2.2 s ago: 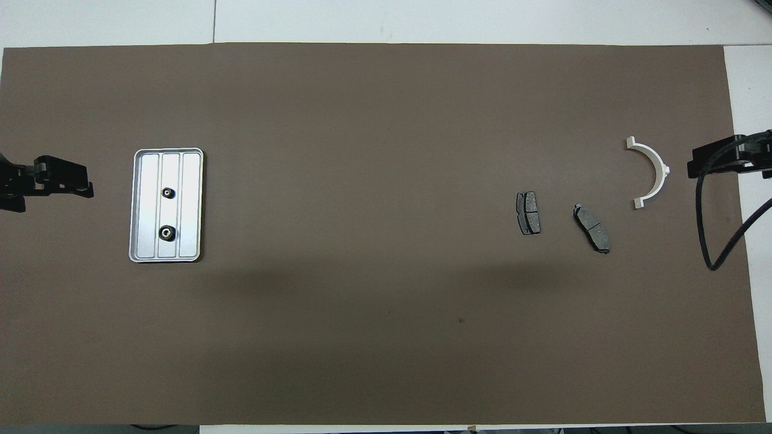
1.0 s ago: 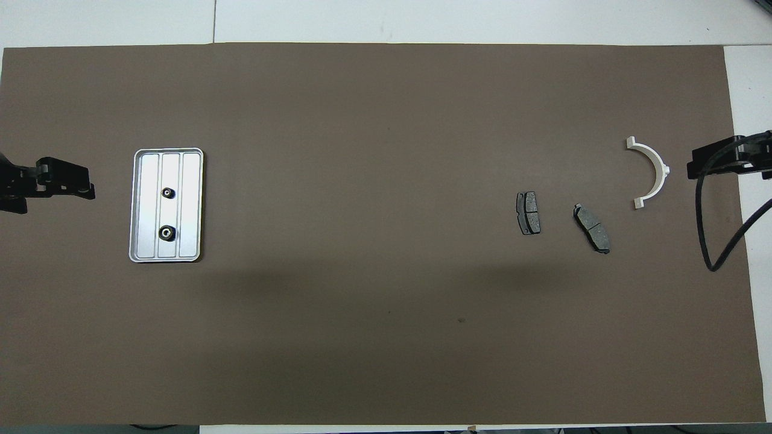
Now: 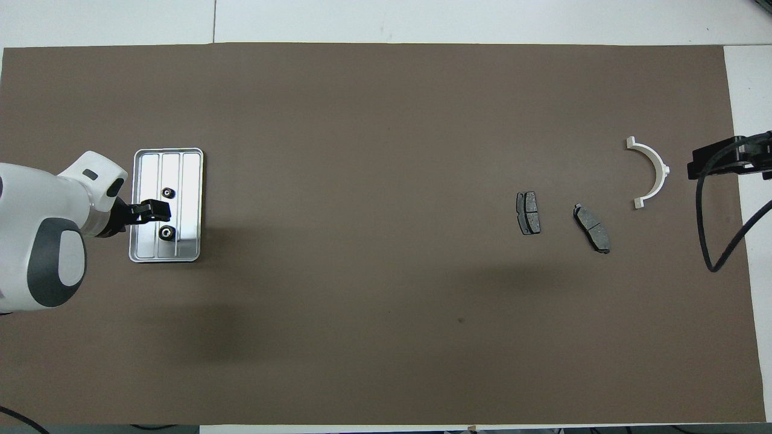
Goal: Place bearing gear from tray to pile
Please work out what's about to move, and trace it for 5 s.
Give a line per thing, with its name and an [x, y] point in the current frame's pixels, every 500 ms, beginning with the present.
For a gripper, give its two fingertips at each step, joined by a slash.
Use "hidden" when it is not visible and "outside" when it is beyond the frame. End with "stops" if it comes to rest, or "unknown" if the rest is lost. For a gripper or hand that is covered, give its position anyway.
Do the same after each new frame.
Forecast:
large black bearing gear: [166, 233] [166, 233] [166, 233] [166, 233] [193, 221] [256, 192] hidden hidden hidden [365, 205] [365, 205]
robot's left gripper: [165, 215]/[124, 225] [175, 223]/[140, 231] [179, 228]/[149, 234] [176, 229]/[155, 232] [185, 207]/[170, 212] [305, 184]/[290, 193] [365, 195]/[351, 203] [369, 199]/[357, 207] [370, 198]/[357, 207] [354, 175]/[319, 200] [248, 175]/[204, 193]
robot's right gripper: [765, 171]/[694, 171] [728, 173]/[659, 178] [710, 173]/[643, 180] [701, 168]/[633, 177] [663, 160]/[599, 166] [601, 170]/[541, 172] [577, 168]/[518, 170] [576, 168]/[517, 170] [570, 166]/[512, 169] [569, 166]/[511, 168] [525, 164]/[470, 162]

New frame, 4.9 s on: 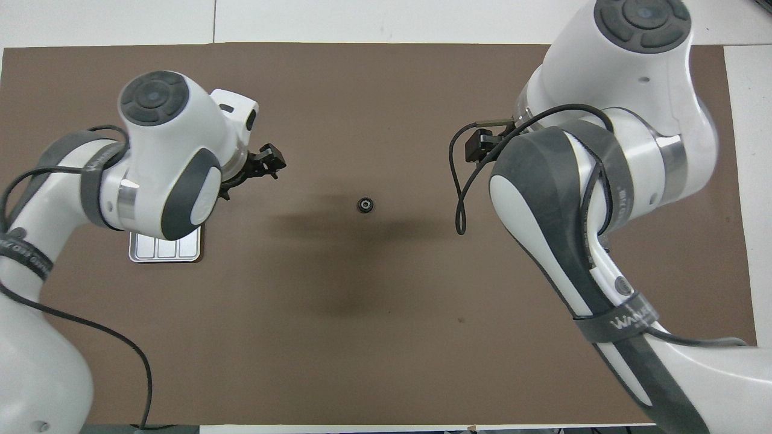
robot's left gripper: [274, 172]/[230, 192] [177, 175]/[135, 184] [161, 174]/[137, 178] [169, 178]/[147, 182] [171, 185]/[154, 188] [174, 185]/[157, 189] [170, 186]/[160, 188] [163, 189]/[153, 192] [161, 186]/[150, 189] [156, 180]/[145, 184] [155, 180]/[145, 184]
robot's right gripper: [539, 163]/[483, 163] [476, 171]/[425, 166] [422, 181]/[377, 174] [393, 188]/[351, 182] [389, 188]/[348, 182] [380, 195]/[340, 189] [376, 195]/[341, 189] [378, 191]/[342, 184] [377, 193]/[340, 185] [376, 196]/[340, 189] [376, 199]/[343, 193]

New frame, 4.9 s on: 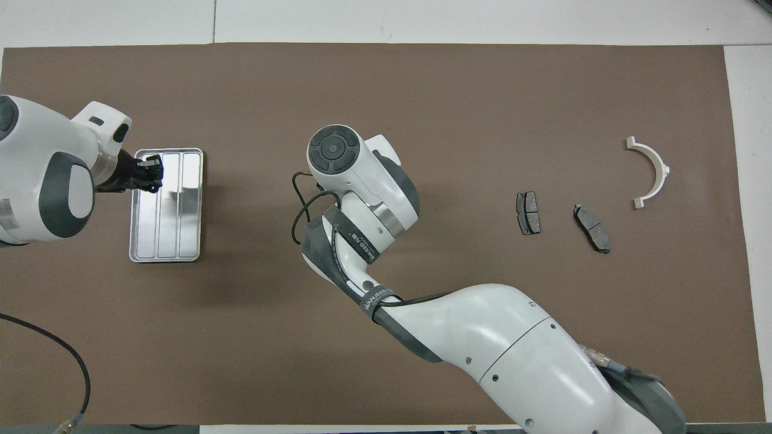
small black bearing gear: [154, 187] [154, 187] [154, 187] [154, 187] [154, 187] [154, 187] [154, 186] [155, 177] [165, 174] [213, 168] hidden
robot's left gripper: [156, 180]/[145, 184] [155, 180]/[144, 183] [155, 180]/[144, 183] [155, 179]/[144, 183] [155, 179]/[144, 183] [155, 179]/[144, 183] [154, 179]/[144, 182] [155, 170]/[144, 174] [178, 165]/[168, 171] [267, 160]/[259, 167] [337, 178]/[329, 185]
robot's right gripper: [375, 199]/[343, 193] [374, 204]/[342, 197] [371, 207]/[345, 202] [376, 200]/[355, 196] [375, 202]/[350, 196] [371, 202]/[354, 198] [370, 202]/[355, 199] [384, 187]/[369, 184] [445, 146]/[430, 145] [507, 126]/[491, 126] [532, 119]/[517, 119]

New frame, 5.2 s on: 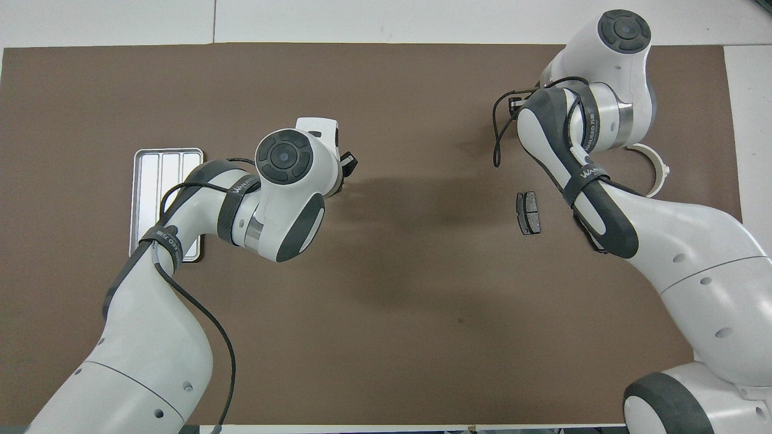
robot's left gripper: [337, 180]/[329, 187] [340, 184]/[332, 191] [342, 186]/[334, 193] [342, 182]/[325, 197] [238, 146]/[199, 177] [89, 192]/[29, 221] [37, 222]/outside [63, 198]/[1, 215] [70, 199]/[8, 214] stops
robot's right gripper: [536, 120]/[521, 121] [536, 121]/[522, 122] [550, 119]/[512, 121] [579, 128]/[534, 130] [553, 140]/[506, 136] [483, 160]/[438, 152] [425, 183]/[384, 169] [394, 197]/[352, 187] [375, 208]/[334, 202] [373, 206]/[333, 201] [370, 199]/[333, 196]

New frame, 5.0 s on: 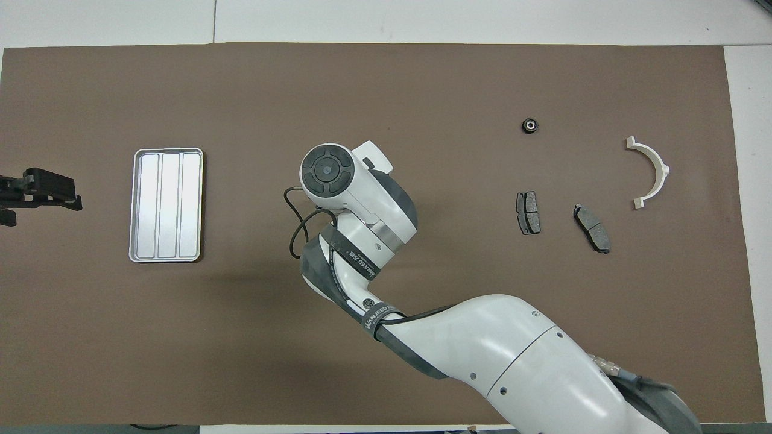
robot's right gripper: [370, 199]/[333, 196] [369, 196]/[333, 193] [360, 196]/[338, 194] [354, 197]/[338, 195] [350, 197]/[340, 195] [422, 141]/[412, 141] [467, 133]/[457, 133] [479, 133]/[468, 134] [485, 132]/[471, 133] [506, 129]/[465, 131] [604, 114]/[544, 119]

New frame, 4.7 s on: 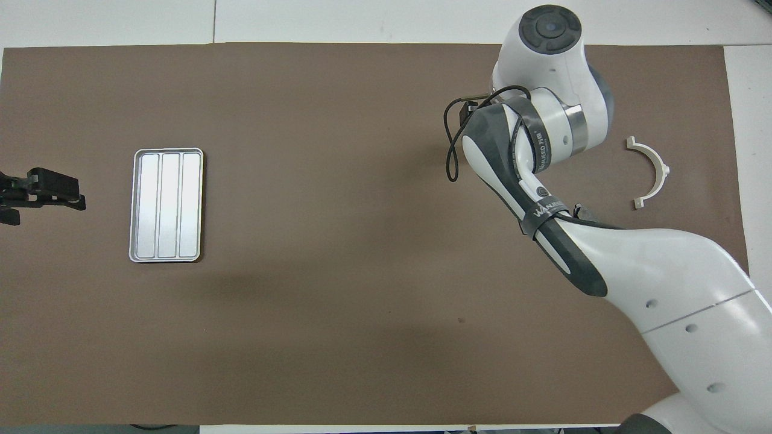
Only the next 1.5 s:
robot's right gripper: [535, 119]/[487, 123] [698, 139]/[626, 143] [745, 158]/[676, 159] [751, 163]/[680, 165]

